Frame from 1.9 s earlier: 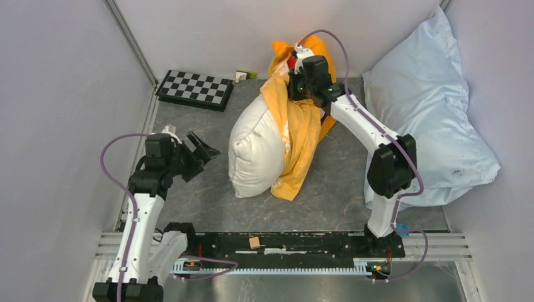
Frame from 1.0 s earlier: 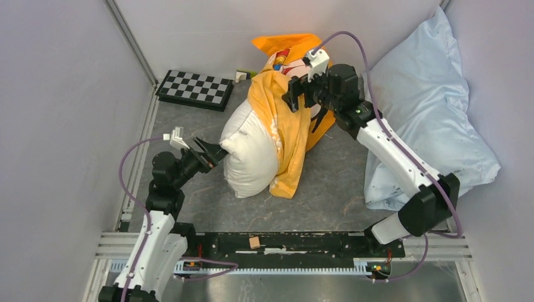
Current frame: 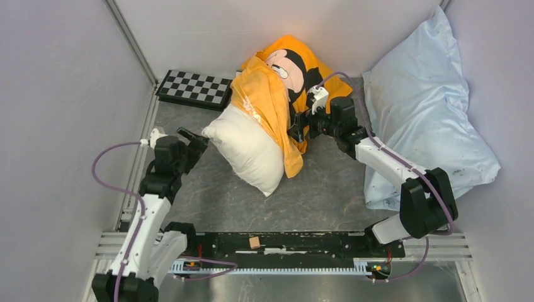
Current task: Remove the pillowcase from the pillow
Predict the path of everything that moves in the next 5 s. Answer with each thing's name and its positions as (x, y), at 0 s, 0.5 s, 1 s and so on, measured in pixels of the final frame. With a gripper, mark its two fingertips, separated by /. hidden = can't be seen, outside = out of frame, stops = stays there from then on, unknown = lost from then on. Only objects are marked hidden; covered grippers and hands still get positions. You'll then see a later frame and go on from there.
white pillow: (272, 118) (273, 119) (285, 132) (291, 147) (292, 150) (284, 148) (272, 149) (261, 150) stops
orange cartoon pillowcase: (288, 96) (287, 97) (308, 120) (319, 140) (321, 144) (318, 137) (312, 134) (306, 137) (305, 139) (310, 140) (315, 139)
robot's left gripper: (194, 156)/(206, 138) (219, 155)/(229, 141) (223, 147)/(235, 133) (221, 150)/(234, 136) (224, 158)/(237, 147) (236, 155)/(239, 153) (213, 145)/(213, 145) (200, 148)/(200, 148) (180, 143)/(197, 126) (221, 139)/(239, 129) (218, 147)/(230, 132)
robot's right gripper: (287, 132)/(303, 121) (284, 124)/(298, 116) (289, 140)/(289, 140) (292, 163)/(292, 163) (294, 163)/(294, 163) (295, 161)/(295, 161) (344, 142)/(344, 142) (335, 142)/(359, 142) (314, 127)/(337, 119) (291, 124)/(311, 116) (319, 118)/(319, 118)

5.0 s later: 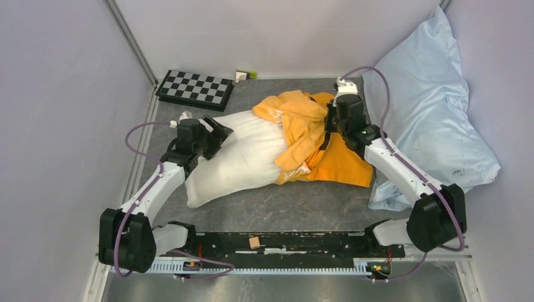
white pillow: (257, 150) (297, 145) (296, 146) (294, 146) (262, 150) (248, 154) (264, 154) (261, 157) (225, 155) stops
orange cartoon pillowcase: (315, 139) (359, 147) (354, 146) (349, 146) (330, 157) (315, 160) (332, 156) (327, 157) (289, 145) (284, 144) (281, 142)
robot's left gripper: (218, 146)/(230, 131) (209, 160)/(223, 144) (227, 153)/(241, 142) (241, 148)/(241, 147) (197, 147)/(197, 147) (186, 151)/(187, 150) (199, 147)/(215, 136) (195, 145)/(213, 136) (211, 164)/(227, 154) (199, 158)/(217, 148) (195, 166)/(213, 152)
robot's right gripper: (329, 118)/(329, 118) (379, 123)/(379, 123) (367, 121)/(367, 121) (366, 121)/(366, 121) (361, 134)/(361, 134) (347, 125)/(366, 131) (334, 141)/(354, 141) (314, 159)/(333, 157) (273, 143)/(291, 138) (304, 161)/(326, 153) (319, 182)/(331, 178)

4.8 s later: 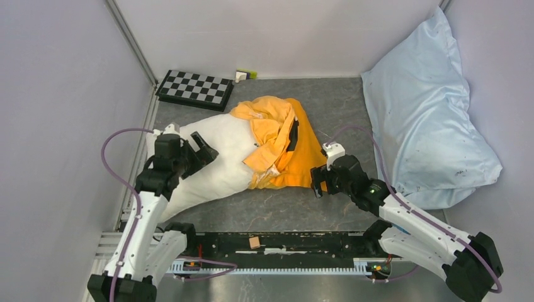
white pillow: (222, 155) (220, 155) (220, 154) (224, 154) (229, 154) (229, 154) (229, 153) (229, 153) (244, 141) (255, 133) (256, 138)
orange cartoon pillowcase: (281, 143) (279, 138) (291, 134) (299, 138) (304, 142) (302, 142) (302, 142) (301, 141) (316, 125) (331, 110) (396, 113)
robot's left gripper: (197, 165)/(216, 152) (192, 169)/(205, 151) (195, 165)/(203, 145) (194, 164)/(201, 143) (185, 161)/(194, 140) (208, 151)/(222, 135) (226, 153)/(244, 141) (220, 159)/(239, 147) (214, 159)/(231, 145) (219, 153)/(234, 138) (216, 154)/(228, 140)
robot's right gripper: (312, 185)/(332, 176) (328, 171)/(328, 171) (369, 132)/(369, 132) (433, 104)/(433, 104) (375, 105)/(396, 113) (321, 138)/(336, 141) (303, 128)/(313, 132) (319, 119)/(319, 119) (376, 90)/(376, 90) (402, 61)/(402, 61) (484, 56)/(484, 56)

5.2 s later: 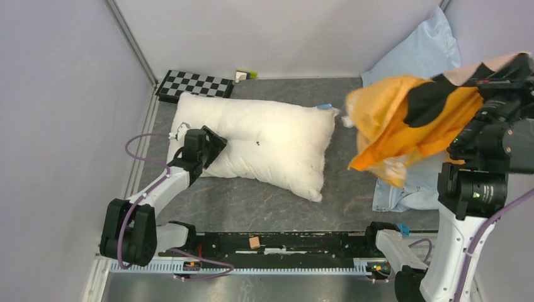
white pillow: (255, 142) (259, 135) (259, 136) (258, 136) (232, 132) (205, 125) (199, 123) (198, 123) (198, 122) stops
orange cartoon pillowcase: (421, 117) (391, 148) (357, 161) (355, 164) (331, 163) (306, 158) (300, 156) stops
robot's left gripper: (212, 157)/(224, 142) (206, 153)/(224, 139) (204, 154)/(226, 148) (202, 160)/(225, 158) (198, 159)/(222, 157) (197, 159)/(221, 156) (195, 158)/(219, 155) (202, 157)/(223, 153) (193, 149)/(213, 146) (195, 144)/(214, 142) (197, 141)/(218, 141)
robot's right gripper: (526, 51)/(526, 51) (372, 68)/(372, 68) (356, 120)/(356, 120) (359, 145)/(383, 152) (320, 155)/(342, 155) (317, 119)/(336, 120) (338, 134)/(363, 130) (345, 155)/(369, 151) (357, 145)/(382, 144) stops

